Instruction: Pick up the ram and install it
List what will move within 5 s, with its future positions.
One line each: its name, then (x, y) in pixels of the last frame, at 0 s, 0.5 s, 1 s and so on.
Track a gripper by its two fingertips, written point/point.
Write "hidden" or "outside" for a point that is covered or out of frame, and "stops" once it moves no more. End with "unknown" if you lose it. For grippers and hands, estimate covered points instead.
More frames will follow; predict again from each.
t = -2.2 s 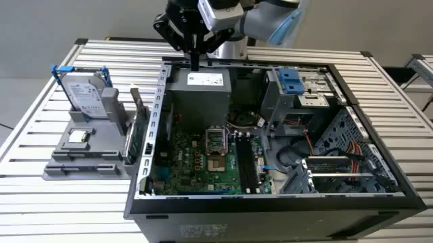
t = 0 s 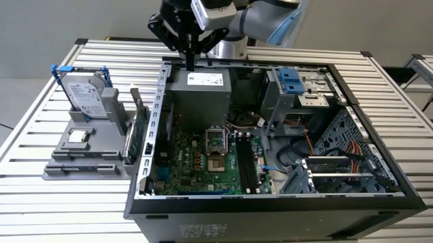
gripper: (191, 68)/(191, 68) (191, 68)/(191, 68) (190, 68)/(190, 68) (189, 68)/(189, 68) (186, 68)/(186, 68) (183, 68)/(183, 68) (182, 68)/(182, 68) (182, 68)/(182, 68) (182, 68)/(182, 68) (180, 68)/(180, 68) (176, 67)/(176, 67)

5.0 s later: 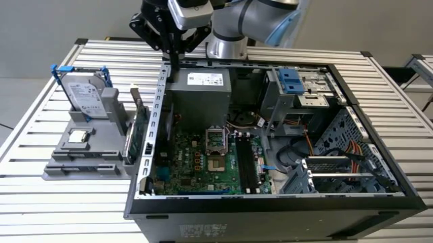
gripper: (176, 67)/(176, 67) (173, 67)/(173, 67) (170, 67)/(170, 67) (167, 67)/(167, 67) (164, 67)/(164, 67) (160, 67)/(160, 67) (157, 67)/(157, 67) (154, 67)/(154, 67) (150, 67)/(150, 67) (146, 67)/(146, 67) (142, 66)/(142, 66)

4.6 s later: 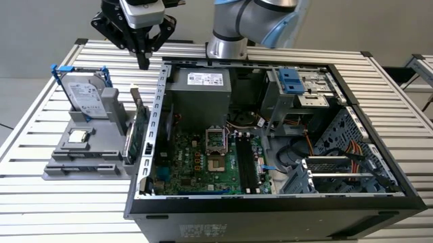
gripper: (145, 67)/(145, 67) (141, 66)/(141, 66) (138, 66)/(138, 66) (134, 66)/(134, 66) (131, 66)/(131, 66) (128, 66)/(128, 66) (125, 66)/(125, 66) (123, 66)/(123, 66) (120, 66)/(120, 66) (116, 66)/(116, 66) (113, 66)/(113, 66)

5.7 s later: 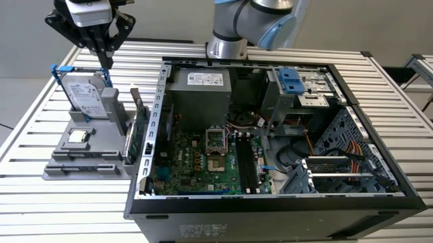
gripper: (108, 65)/(108, 65) (106, 65)/(106, 65) (103, 65)/(103, 65) (100, 65)/(100, 65) (98, 65)/(98, 65) (96, 65)/(96, 65) (94, 65)/(94, 65) (92, 65)/(92, 65) (90, 65)/(90, 65) (88, 65)/(88, 65) (85, 65)/(85, 65)

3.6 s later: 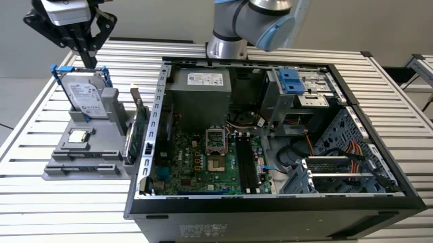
gripper: (92, 65)/(92, 65) (90, 65)/(90, 65) (87, 65)/(87, 65) (85, 65)/(85, 65) (82, 65)/(82, 65) (78, 65)/(78, 65) (75, 64)/(75, 64) (72, 64)/(72, 64) (69, 64)/(69, 64) stops

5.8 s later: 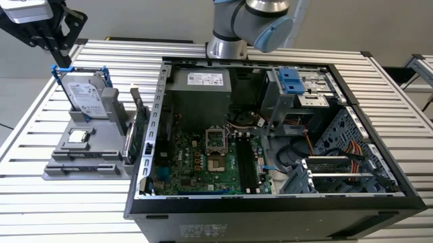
gripper: (66, 64)/(66, 64) (66, 64)/(66, 64) (66, 64)/(66, 64) (65, 66)/(65, 66) (64, 68)/(64, 68) (62, 70)/(62, 70) (61, 72)/(61, 72) (59, 75)/(59, 75) (58, 77)/(58, 77) (56, 80)/(56, 80) (54, 83)/(54, 83)

